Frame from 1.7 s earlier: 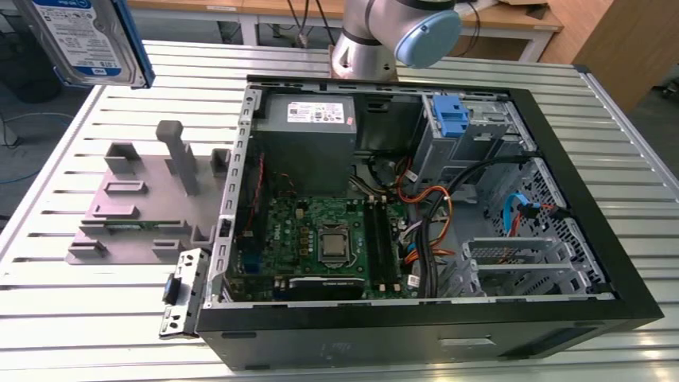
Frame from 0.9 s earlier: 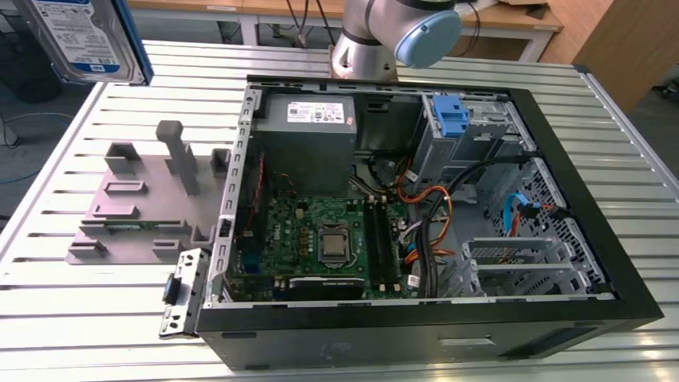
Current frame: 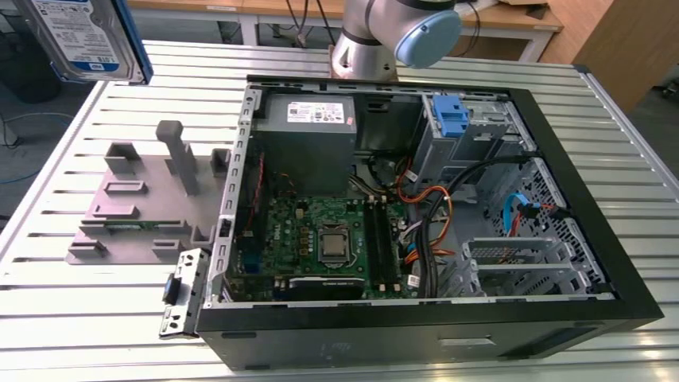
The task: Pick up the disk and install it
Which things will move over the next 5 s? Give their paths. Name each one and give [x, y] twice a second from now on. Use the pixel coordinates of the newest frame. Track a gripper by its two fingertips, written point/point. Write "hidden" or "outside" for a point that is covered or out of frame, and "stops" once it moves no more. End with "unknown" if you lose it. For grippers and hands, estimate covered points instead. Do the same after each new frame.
hard disk in blue caddy: [74, 18] [74, 18] [75, 18] [77, 18] [86, 18] [96, 19] [106, 19] [117, 20] [128, 20] [138, 20] [140, 21]

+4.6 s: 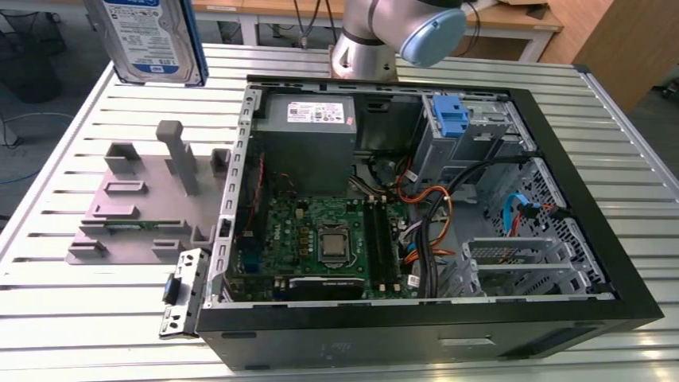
hard disk in blue caddy: [140, 20] [139, 21] [140, 23] [143, 25] [147, 26] [150, 28] [157, 29] [171, 30] [184, 30] [199, 31] [217, 32]

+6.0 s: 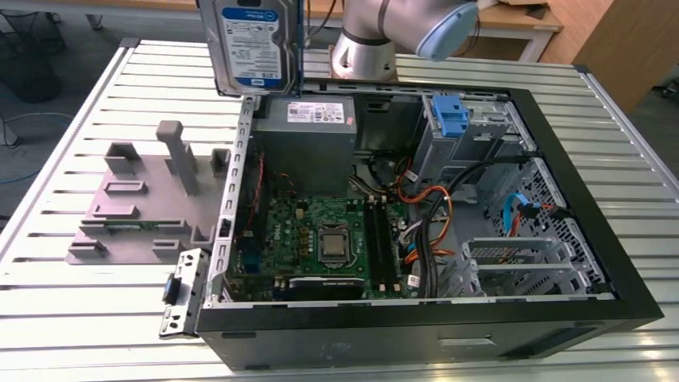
hard disk in blue caddy: [253, 33] [268, 34] [290, 34] [313, 35] [332, 37] [349, 38] [366, 38] [377, 40] [384, 40] stops
black robot gripper: [249, 4]/[250, 0] [267, 5]/[268, 0] [291, 6]/[291, 0] [315, 7]/[315, 0] [336, 9]/[336, 1] [354, 10]/[354, 2] [371, 12]/[370, 3] [384, 12]/[383, 4] [392, 13]/[391, 4] stops

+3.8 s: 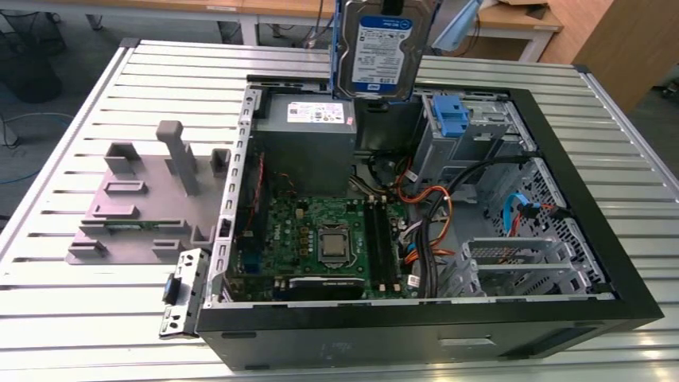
hard disk in blue caddy: [384, 40] [385, 41] [385, 41] [386, 41] [386, 41] [386, 41] [387, 43] [388, 47] [389, 49] stops
black robot gripper: [392, 13]/[390, 4] [392, 13]/[391, 5] [393, 14]/[391, 5] [393, 14]/[392, 6] [394, 15]/[393, 6] [394, 15]/[393, 6] [394, 17]/[393, 8] [396, 20]/[395, 12] [396, 22]/[395, 13] stops

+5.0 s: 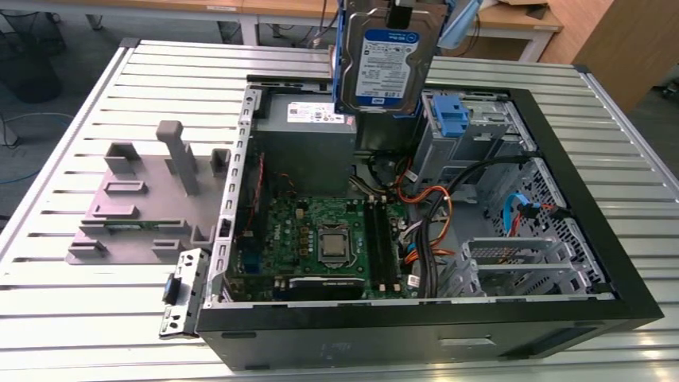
hard disk in blue caddy: [390, 53] [391, 54] [392, 55] [392, 57] [392, 59] [392, 61] [392, 63] [394, 68] [396, 73] [397, 79] [398, 83]
black robot gripper: [398, 27]/[397, 17] [398, 27]/[397, 17] [399, 28]/[398, 18] [399, 30]/[398, 20] [400, 32]/[399, 23] [400, 34]/[399, 25] [401, 37]/[400, 27] [402, 41]/[401, 32] [404, 47]/[403, 37] [406, 53]/[405, 43] [406, 56]/[405, 47]

